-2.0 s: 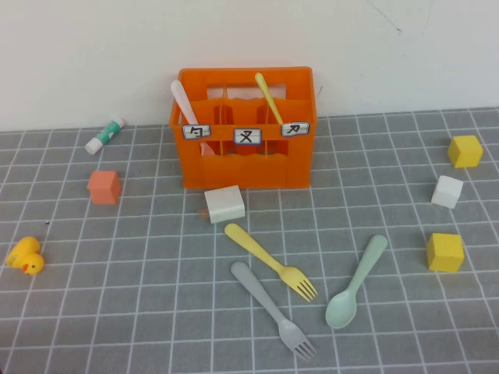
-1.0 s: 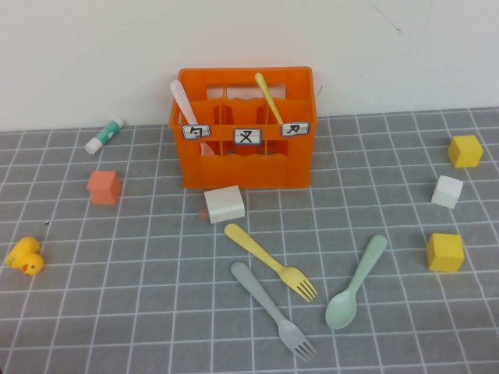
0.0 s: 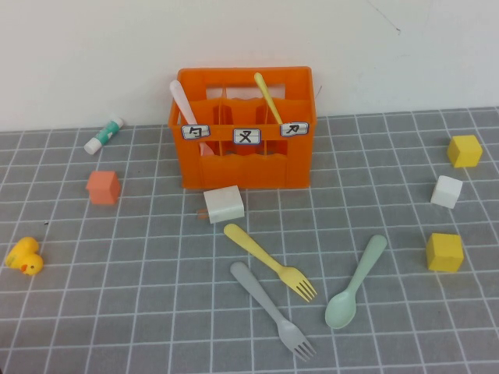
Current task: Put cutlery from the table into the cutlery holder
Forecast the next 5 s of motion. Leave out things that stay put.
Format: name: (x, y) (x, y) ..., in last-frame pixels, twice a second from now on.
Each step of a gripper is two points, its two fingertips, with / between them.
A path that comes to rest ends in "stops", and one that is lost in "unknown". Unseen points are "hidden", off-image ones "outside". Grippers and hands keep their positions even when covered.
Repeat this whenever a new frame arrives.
mint green spoon: (356, 283) (356, 283) (356, 283) (356, 283) (356, 283) (354, 283) (345, 281) (344, 277) (324, 206) (287, 92) (232, 41)
robot's right gripper: outside outside (398, 231)/(398, 231) (380, 225)/(407, 221) (346, 274)/(379, 269) (341, 277)/(372, 268) (326, 274)/(352, 259) (338, 279)/(348, 267) (349, 260)/(355, 252) (298, 43)/(307, 33) (217, 37)/(227, 32)

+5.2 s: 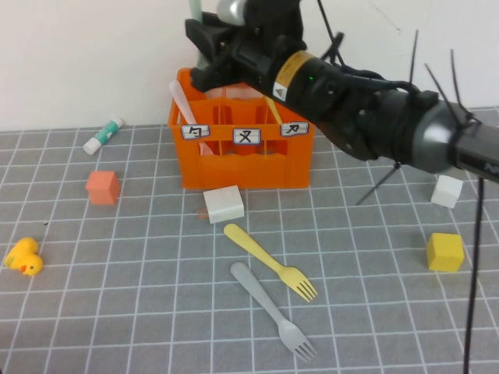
mint green spoon: (201, 37) (172, 59) (179, 66) (189, 93) (194, 115) (195, 118) stops
robot's right gripper: (191, 25)/(200, 20) (162, 68)/(170, 62) (173, 74)/(181, 68) (184, 84)/(192, 77) (198, 30)/(226, 4) outside outside outside outside outside outside

